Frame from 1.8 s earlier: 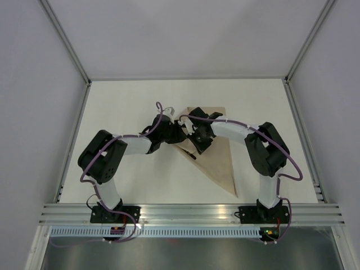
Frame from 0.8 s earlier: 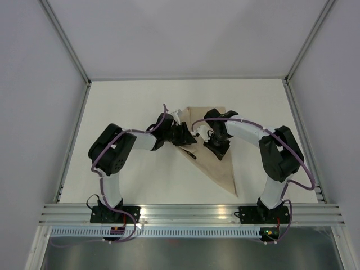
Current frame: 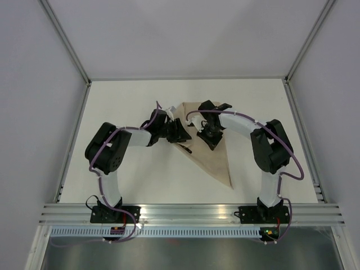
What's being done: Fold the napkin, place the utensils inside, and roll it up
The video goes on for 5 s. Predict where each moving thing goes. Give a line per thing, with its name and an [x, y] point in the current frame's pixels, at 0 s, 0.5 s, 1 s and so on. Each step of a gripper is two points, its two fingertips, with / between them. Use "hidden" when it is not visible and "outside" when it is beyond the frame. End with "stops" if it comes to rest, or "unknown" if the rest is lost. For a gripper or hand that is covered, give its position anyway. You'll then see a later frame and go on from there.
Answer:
beige cloth napkin: [200, 137] [200, 137] [200, 137] [200, 137] [200, 137] [200, 137] [200, 137] [200, 137] [197, 133] [194, 130] [193, 127]
robot's left gripper: [186, 140]/[191, 138] [187, 140]/[191, 139] [185, 145]/[190, 143] [192, 141]/[199, 143] [217, 167]/[224, 176] [223, 178]/[228, 190] [226, 180]/[231, 192] [228, 185]/[228, 185] [220, 159]/[220, 159] [199, 134]/[199, 134] [183, 123]/[183, 123]
robot's right gripper: [212, 149]/[212, 148] [214, 143]/[215, 142] [214, 145]/[214, 145] [219, 131]/[220, 131] [234, 113]/[235, 113] [238, 114]/[239, 114] [239, 115]/[240, 115] [240, 116]/[241, 116] [240, 115]/[241, 114] [240, 109]/[240, 109] [239, 108]/[240, 108]

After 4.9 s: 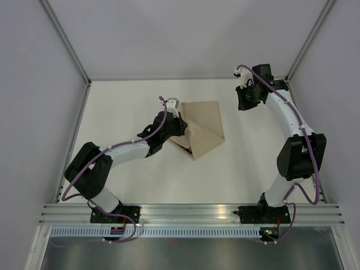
robot's left gripper: [186, 124]/[186, 124] [175, 126]/[175, 126] [169, 123]/[169, 123] [167, 126]/[167, 126] [160, 131]/[169, 129] [162, 120]/[172, 119] [163, 118]/[174, 118] [161, 127]/[170, 127] [163, 128]/[171, 128] [167, 127]/[169, 127] [168, 125]/[168, 125]
robot's right gripper: [239, 108]/[240, 108] [239, 109]/[239, 109] [237, 110]/[237, 110] [233, 112]/[234, 112] [227, 116]/[228, 116] [219, 120]/[220, 120] stops

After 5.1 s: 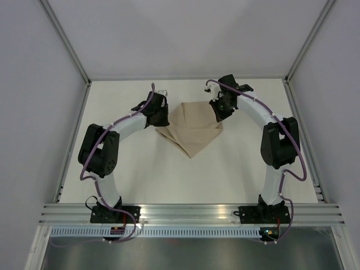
robot's left gripper: [168, 124]/[168, 124] [164, 119]/[164, 119] [158, 125]/[158, 125] [158, 126]/[158, 126] [158, 128]/[158, 128] [157, 127]/[159, 127] [153, 120]/[162, 119] [135, 115]/[144, 109] stops
robot's right gripper: [218, 121]/[218, 120] [218, 120]/[218, 120] [218, 121]/[218, 121] [217, 120]/[217, 120] [215, 126]/[216, 126] [216, 125]/[216, 125] [216, 116]/[217, 116] [182, 134]/[185, 129] [174, 144]/[178, 136] [174, 146]/[178, 140] [173, 146]/[177, 139]

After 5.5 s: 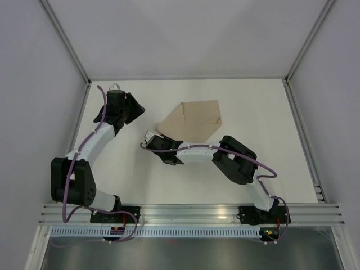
robot's left gripper: [136, 115]/[144, 109] [137, 117]/[145, 111] [138, 121]/[146, 116] [145, 136]/[152, 130] [158, 138]/[165, 134] [157, 140]/[165, 136] stops
robot's right gripper: [174, 146]/[177, 141] [175, 143]/[176, 141] [176, 141]/[176, 141] [180, 146]/[180, 146] [181, 152]/[181, 152] [182, 151]/[182, 151] [182, 151]/[182, 151] [180, 155]/[183, 150] [182, 152]/[185, 146] [180, 153]/[184, 147] [182, 149]/[184, 145]

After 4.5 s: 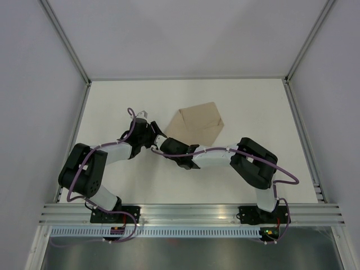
beige cloth napkin: [194, 129] [195, 128] [194, 128] [194, 129] [195, 133] [198, 139] [201, 141] stops
robot's left gripper: [158, 141]/[166, 137] [158, 140]/[167, 137] [158, 141]/[167, 137] [158, 138]/[167, 135] [160, 135]/[168, 133] [172, 127]/[178, 130] [184, 138]/[190, 144] [184, 139]/[190, 145] [190, 146]/[196, 153] [189, 148]/[194, 154] [189, 154]/[193, 159]
robot's right gripper: [180, 153]/[184, 147] [182, 149]/[184, 145] [182, 148]/[183, 146] [182, 149]/[183, 148] [184, 153]/[184, 152] [191, 159]/[191, 159] [194, 160]/[194, 160] stops

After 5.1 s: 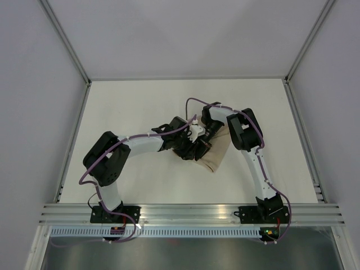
robot's left gripper: [189, 154]/[193, 158] [194, 155]/[194, 155] [190, 149]/[195, 155] [194, 144]/[198, 148] [194, 150]/[196, 152] [189, 149]/[192, 151] [195, 137]/[200, 142] [190, 146]/[196, 153] [192, 149]/[197, 156] [197, 152]/[198, 152] [198, 152]/[198, 152]

